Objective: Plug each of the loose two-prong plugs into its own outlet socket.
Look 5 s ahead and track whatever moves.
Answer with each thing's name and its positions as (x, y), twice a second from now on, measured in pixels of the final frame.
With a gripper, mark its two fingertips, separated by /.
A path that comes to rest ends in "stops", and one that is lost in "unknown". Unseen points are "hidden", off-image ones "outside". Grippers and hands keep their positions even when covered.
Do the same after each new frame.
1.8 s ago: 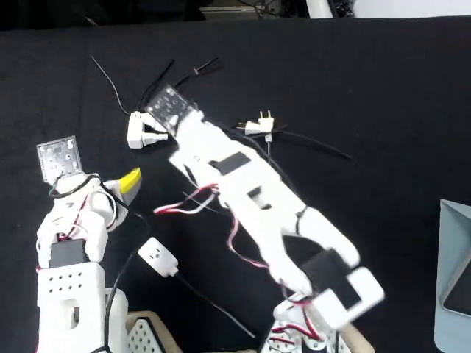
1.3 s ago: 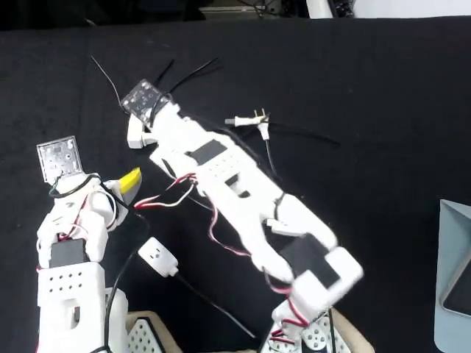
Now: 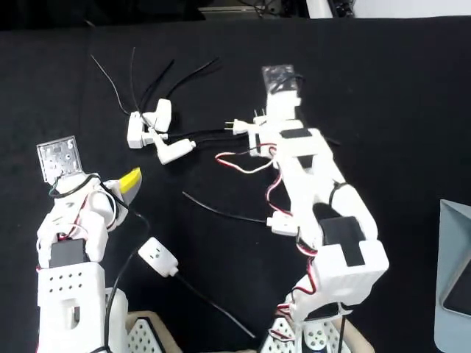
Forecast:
white two-prong plug: (240, 127) (240, 127) (241, 128) (240, 129) (240, 132) (240, 132) (242, 133) (245, 136) (253, 138) (244, 171) (222, 174)
right gripper: (281, 130)/(263, 135) (284, 130)/(258, 124) (278, 130)/(256, 119) (274, 128)/(257, 118) (270, 124)/(260, 116) (273, 121)/(264, 114) (276, 116)/(269, 110) (280, 111)/(273, 105) (289, 107)/(281, 101) (258, 130)/(249, 129) (224, 142)/(216, 144)

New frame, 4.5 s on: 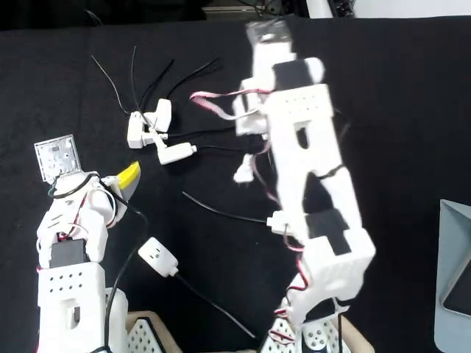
white two-prong plug: (244, 171) (222, 174) (223, 175) (225, 176) (224, 178) (223, 184) (225, 187) (226, 188) (225, 190) (220, 192) (219, 193)
right gripper: (258, 130)/(249, 129) (224, 142)/(216, 144) (226, 152)/(217, 155) (229, 159)/(216, 162) (229, 162)/(213, 166) (227, 167)/(211, 172) (227, 169)/(212, 175) (228, 170)/(212, 175) (227, 170)/(211, 176) (224, 173)/(208, 179) (223, 174)/(207, 180)

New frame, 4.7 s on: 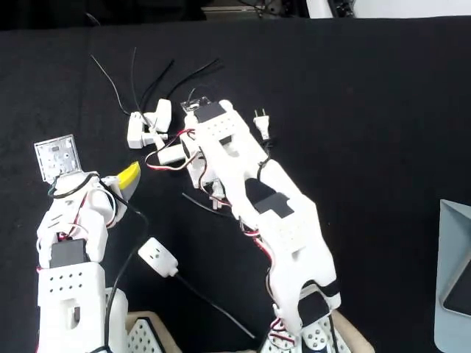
white two-prong plug: (218, 193) (220, 193) (221, 195) (222, 196) (223, 197) (223, 197) (222, 197) (217, 194) (212, 192) (206, 189) (189, 189)
left gripper: (85, 174)/(138, 162) (85, 174)/(138, 162) (85, 174)/(138, 162) (85, 174)/(138, 162) (85, 174)/(138, 162) (85, 174)/(138, 162) (85, 174)/(138, 162) (84, 173)/(137, 161) (84, 173)/(137, 161) (89, 164)/(144, 153) (126, 155)/(183, 158)
right gripper: (222, 174)/(207, 180) (223, 174)/(207, 180) (224, 177)/(209, 182) (225, 179)/(211, 185) (226, 182)/(212, 187) (224, 181)/(214, 186) (223, 180)/(213, 184) (219, 177)/(209, 181) (214, 174)/(205, 178) (207, 171)/(198, 177) (197, 178)/(190, 185)

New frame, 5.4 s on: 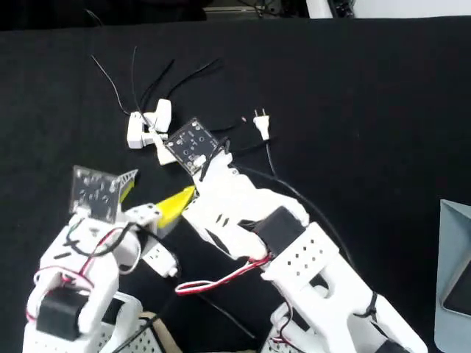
white two-prong plug: (197, 193) (234, 166) (238, 162) (242, 160) (246, 158) stops
white outlet socket: (158, 257) (158, 257) (158, 257) (160, 254) (164, 250) (150, 200) (147, 188) (147, 188) (140, 190) (135, 189) (155, 208)
left gripper: (137, 171)/(195, 187) (118, 199)/(174, 210) (136, 237)/(168, 267) (149, 249)/(171, 281) (160, 244)/(179, 268) (154, 240)/(168, 262) (141, 209)/(154, 226) (134, 188)/(163, 194) (131, 184)/(161, 185) (130, 180)/(150, 185) (152, 194)/(173, 204)
right gripper: (208, 182)/(200, 189) (249, 160)/(242, 166) (254, 156)/(246, 163) (258, 154)/(250, 161) (262, 153)/(255, 160) stops

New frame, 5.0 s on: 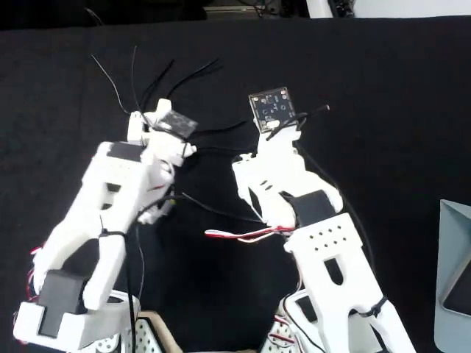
white two-prong plug: (247, 159) (251, 157) (252, 157) (252, 157) (252, 157) (252, 157) (252, 157) (252, 157) (252, 158) (252, 158) (237, 164)
white outlet socket: (155, 208) (155, 214) (168, 216) (177, 215) (168, 216) (153, 217) (144, 216) (152, 213) (160, 209) (166, 207) (166, 207)
left gripper: (152, 194)/(173, 204) (137, 194)/(166, 199) (136, 192)/(167, 197) (153, 197)/(187, 207) (155, 207)/(191, 217) (135, 214)/(175, 219) (107, 208)/(150, 205) (125, 205)/(163, 209) (143, 202)/(175, 212) (158, 200)/(188, 218) (116, 195)/(156, 204)
right gripper: (263, 154)/(255, 160) (266, 152)/(259, 159) (268, 152)/(261, 158) (268, 152)/(261, 158) (268, 152)/(261, 158) (268, 152)/(261, 158) (268, 152)/(261, 158) (268, 152)/(261, 159) (268, 153)/(261, 159) (268, 153)/(261, 160) (253, 158)/(245, 164)

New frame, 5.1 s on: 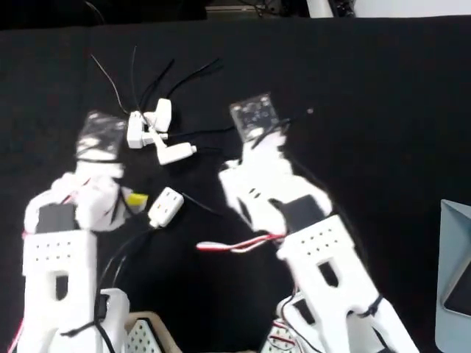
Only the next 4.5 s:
white outlet socket: (166, 207) (166, 207) (166, 207) (166, 207) (166, 207) (166, 207) (165, 210) (164, 212) (177, 169) (202, 149)
left gripper: (105, 193)/(147, 199) (82, 213)/(124, 207) stops
right gripper: (249, 159)/(241, 165) (198, 193)/(191, 201) (184, 192)/(176, 201) (177, 192)/(169, 201) (182, 186)/(174, 195) (180, 188)/(173, 196) (177, 193)/(169, 201) (175, 195)/(168, 204) (194, 153)/(186, 162) (221, 136)/(213, 143)

